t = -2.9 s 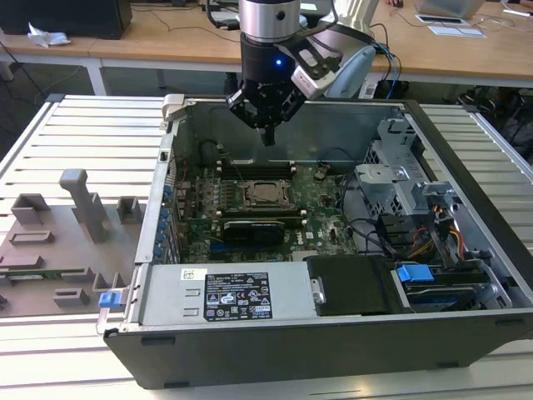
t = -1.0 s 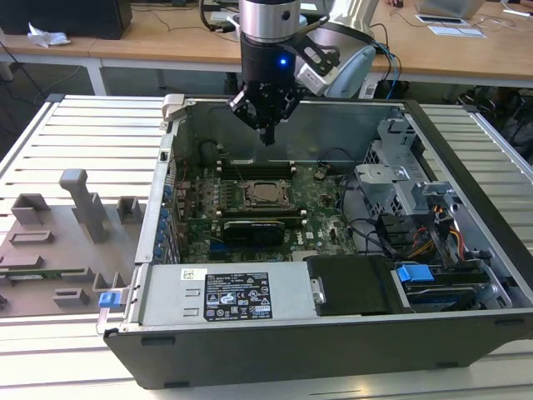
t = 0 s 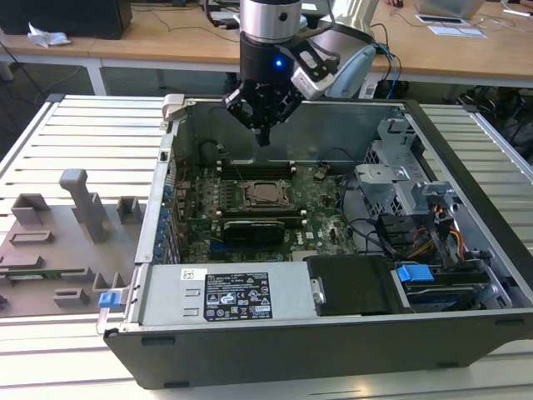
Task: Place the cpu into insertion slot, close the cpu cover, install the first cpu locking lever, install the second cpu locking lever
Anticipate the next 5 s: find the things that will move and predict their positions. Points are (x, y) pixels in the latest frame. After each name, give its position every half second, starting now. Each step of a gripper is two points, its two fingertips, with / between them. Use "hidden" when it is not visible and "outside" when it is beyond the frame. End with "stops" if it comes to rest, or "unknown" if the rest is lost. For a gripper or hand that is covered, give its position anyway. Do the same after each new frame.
gripper: (263, 144)/(263, 144) (254, 144)/(254, 144) (251, 143)/(251, 143) (251, 142)/(251, 142) (247, 142)/(246, 142) (239, 142)/(238, 142) (231, 142)/(231, 142) (227, 142)/(226, 142) (222, 142)/(222, 142) (216, 142)/(216, 142) (211, 142)/(210, 142)

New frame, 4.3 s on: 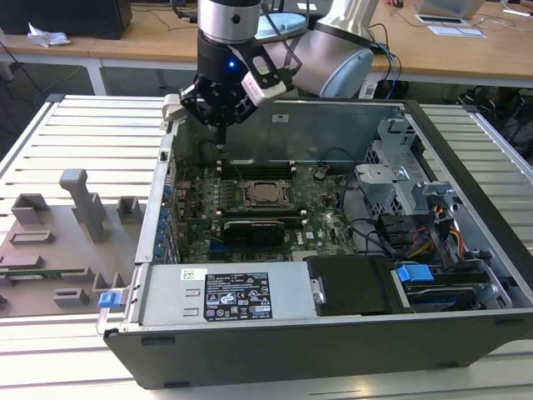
gripper: (219, 142)/(218, 142) (213, 142)/(213, 142) (210, 143)/(210, 143) (211, 145)/(211, 145) (214, 148)/(214, 148) (217, 153)/(217, 153) (220, 156)/(219, 156) (221, 157)/(221, 158) (224, 160)/(224, 160) (229, 160)/(228, 160) (233, 160)/(233, 160)

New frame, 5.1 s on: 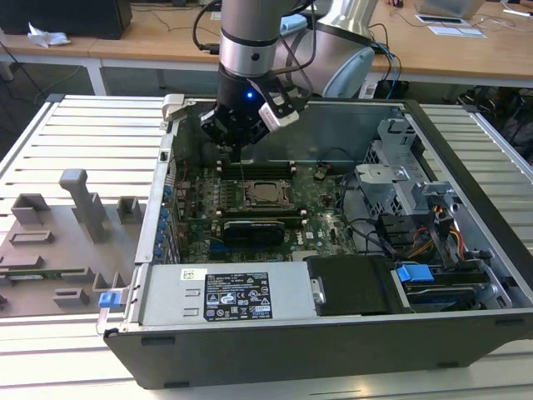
metal CPU locking lever: (242, 168) (244, 168) (247, 168) (254, 171) (260, 173) stops
gripper: (234, 160)/(234, 160) (237, 160)/(237, 160) (243, 160)/(243, 161) (247, 161)/(247, 161) (250, 162)/(250, 162) (251, 164)/(250, 164) (250, 169)/(250, 169) (250, 172)/(250, 172) stops

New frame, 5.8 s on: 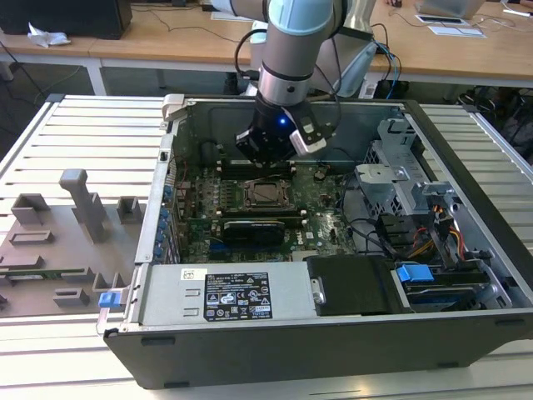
gripper: (263, 176)/(263, 176) (267, 177)/(266, 177) (268, 179)/(268, 179) (269, 179)/(268, 179) (270, 178)/(270, 178) (270, 176)/(270, 176) (271, 181)/(271, 181) (271, 184)/(271, 184) (272, 187)/(271, 187) stops

